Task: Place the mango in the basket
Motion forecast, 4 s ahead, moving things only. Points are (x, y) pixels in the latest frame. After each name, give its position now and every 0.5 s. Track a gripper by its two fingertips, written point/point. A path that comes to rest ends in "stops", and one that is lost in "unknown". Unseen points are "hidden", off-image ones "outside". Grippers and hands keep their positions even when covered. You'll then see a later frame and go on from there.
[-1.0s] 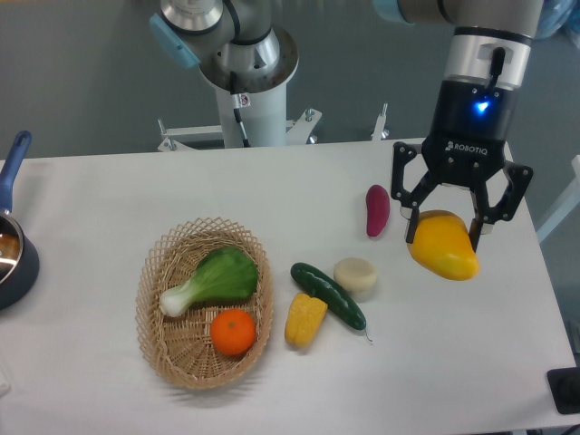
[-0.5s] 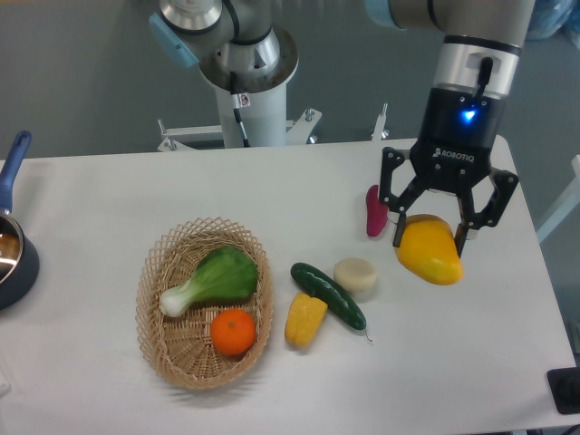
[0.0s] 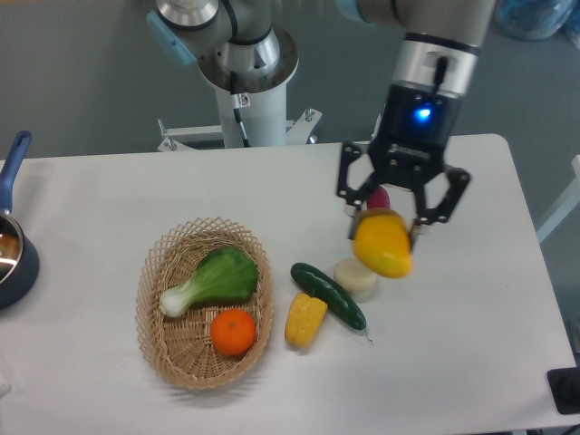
yellow mango: (382, 243) (268, 258) (237, 292) (206, 325) (187, 345) (183, 348) (179, 349) (178, 344) (186, 341)
gripper: (404, 250)/(377, 244) (286, 265)/(265, 258) (222, 288)/(202, 283) (211, 316)/(192, 312) (208, 346)/(186, 344) (207, 349)/(183, 347) (210, 347)/(179, 344) (209, 338)/(174, 335) (217, 337)/(162, 331)

